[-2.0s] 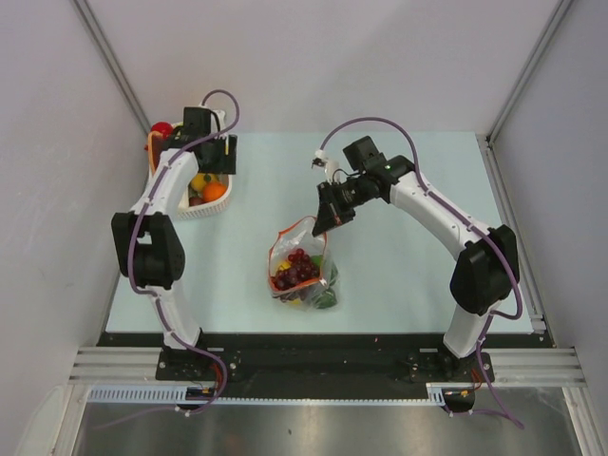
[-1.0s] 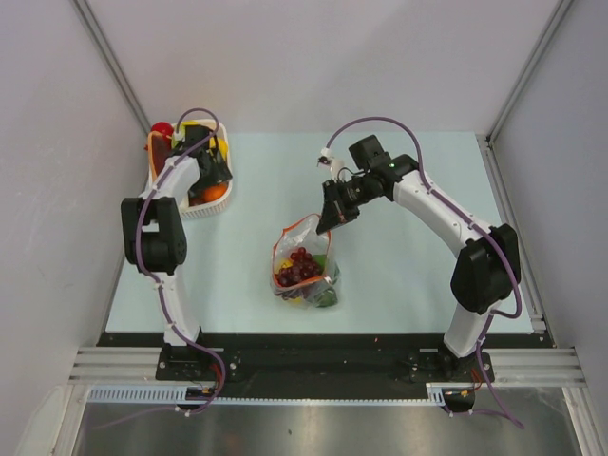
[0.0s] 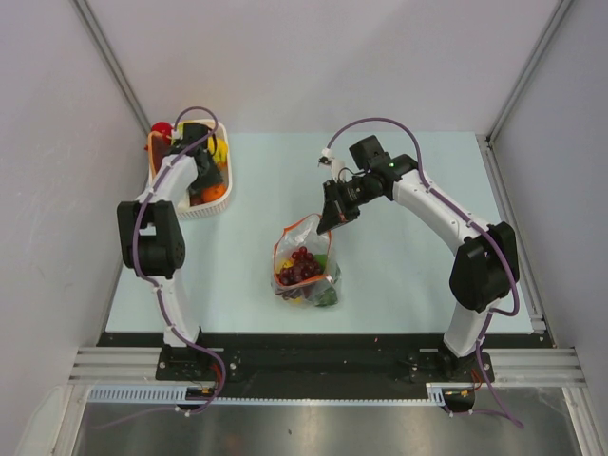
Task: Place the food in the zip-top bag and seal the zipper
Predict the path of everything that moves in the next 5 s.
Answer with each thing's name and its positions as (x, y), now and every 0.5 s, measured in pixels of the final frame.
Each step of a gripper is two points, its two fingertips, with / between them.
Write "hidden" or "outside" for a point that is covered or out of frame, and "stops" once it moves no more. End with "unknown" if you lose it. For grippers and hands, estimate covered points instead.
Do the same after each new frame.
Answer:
orange: (214, 192) (214, 192) (214, 192) (213, 192) (208, 178) (255, 188) (312, 250) (315, 251) (316, 248) stops
clear zip-top bag with orange zipper: (306, 263) (306, 263) (306, 263) (307, 263) (307, 263) (307, 263) (307, 263) (308, 263) (311, 265) (315, 266) (318, 266)
bunch of dark red grapes: (299, 272) (300, 272) (301, 272) (301, 272) (302, 272) (302, 272) (300, 278) (301, 281) (304, 282) (308, 282) (312, 282)
yellow mango: (293, 281) (293, 281) (293, 281) (293, 281) (293, 281) (293, 281) (293, 281) (293, 282) (296, 287) (300, 291) (306, 292)
green vegetable: (326, 281) (326, 281) (326, 281) (326, 281) (326, 281) (326, 281) (327, 283) (327, 284) (328, 289) (332, 292) (336, 291)
robot's left gripper: (203, 191)/(214, 187) (195, 191)/(216, 184) (201, 196)/(225, 187) (204, 193)/(220, 187) (196, 177)/(214, 171) (234, 158)/(254, 160) (302, 223)/(320, 247) (301, 247)/(300, 286) (306, 285)/(306, 285) (317, 271)/(317, 271) (325, 269)/(325, 269)
robot's right gripper: (319, 231)/(319, 231) (319, 231)/(319, 231) (320, 231)/(320, 231) (320, 231)/(320, 231) (320, 230)/(320, 230) (319, 232)/(319, 232) (319, 231)/(319, 231) (315, 233)/(315, 233) (308, 239)/(308, 239) (368, 218)/(384, 204) (349, 277)/(355, 251)

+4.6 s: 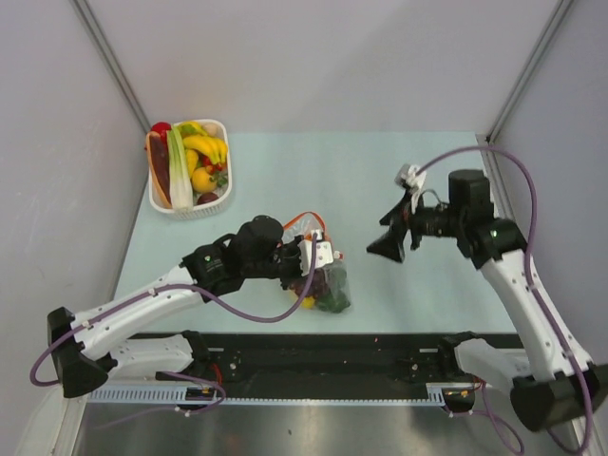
orange: (316, 245) (316, 246) (316, 247) (321, 254) (324, 260) (323, 261) (323, 262) (321, 256) (318, 249) (317, 241) (316, 236)
clear zip-top bag with orange zipper: (316, 266) (318, 266) (320, 266) (320, 269) (321, 272) (322, 273) (322, 273) (329, 269) (334, 265) (338, 257) (337, 252)
bunch of dark red grapes: (310, 281) (313, 282) (315, 282) (319, 286) (323, 290) (325, 290) (325, 290) (328, 280) (331, 270) (332, 266) (332, 261)
yellow mango: (302, 291) (307, 293) (310, 294) (312, 294) (313, 293) (313, 292) (313, 292) (321, 288) (324, 283) (324, 278) (323, 272)
green vegetable: (333, 291) (337, 291) (341, 290) (344, 289) (347, 288) (349, 286) (349, 287) (354, 278) (357, 270) (357, 263) (356, 257)
robot's left gripper: (320, 269)/(320, 269) (327, 271)/(327, 271) (329, 272)/(329, 272) (319, 242)/(326, 273) (340, 245)/(344, 266) (347, 251)/(348, 260) (348, 257)/(348, 257) (344, 254)/(344, 254) (322, 241)/(322, 241) (292, 236)/(292, 236) (275, 233)/(275, 233)
robot's right gripper: (367, 248)/(378, 222) (345, 272)/(351, 247) (341, 259)/(341, 259) (344, 260)/(344, 260) (346, 260)/(346, 260) (346, 260)/(346, 260) (344, 269)/(346, 257) (346, 258)/(346, 258) (362, 242)/(362, 242) (378, 238)/(378, 238) (383, 236)/(383, 236)

